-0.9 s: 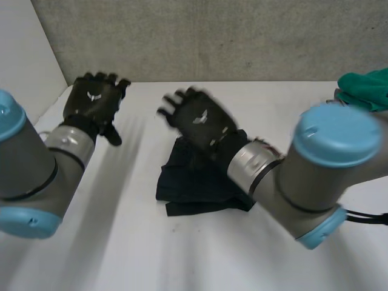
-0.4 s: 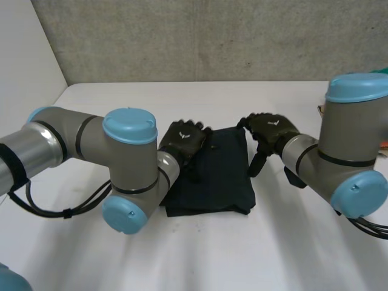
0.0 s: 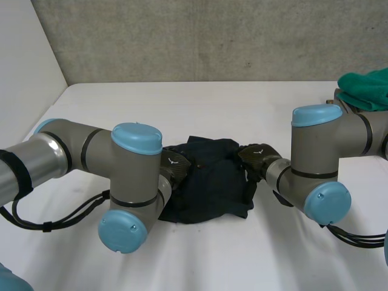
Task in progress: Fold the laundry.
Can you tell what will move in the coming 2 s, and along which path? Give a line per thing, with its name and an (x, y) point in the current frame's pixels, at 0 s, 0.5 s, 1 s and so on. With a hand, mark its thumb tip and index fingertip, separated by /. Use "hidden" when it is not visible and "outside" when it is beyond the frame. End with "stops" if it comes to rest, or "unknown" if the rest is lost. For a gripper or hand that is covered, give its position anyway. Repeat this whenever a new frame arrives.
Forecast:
dark folded garment: (206, 180) (202, 175) (202, 174) (217, 153) (256, 103)
left black-gloved robot hand: (182, 191)/(194, 161) (174, 164)/(198, 104) (180, 170)/(215, 110) (181, 168)/(221, 108) (173, 155)/(209, 93)
right black-gloved robot hand: (247, 201)/(235, 155) (257, 179)/(236, 123) (226, 188)/(216, 142) (225, 173)/(221, 130) (269, 123)/(262, 69)

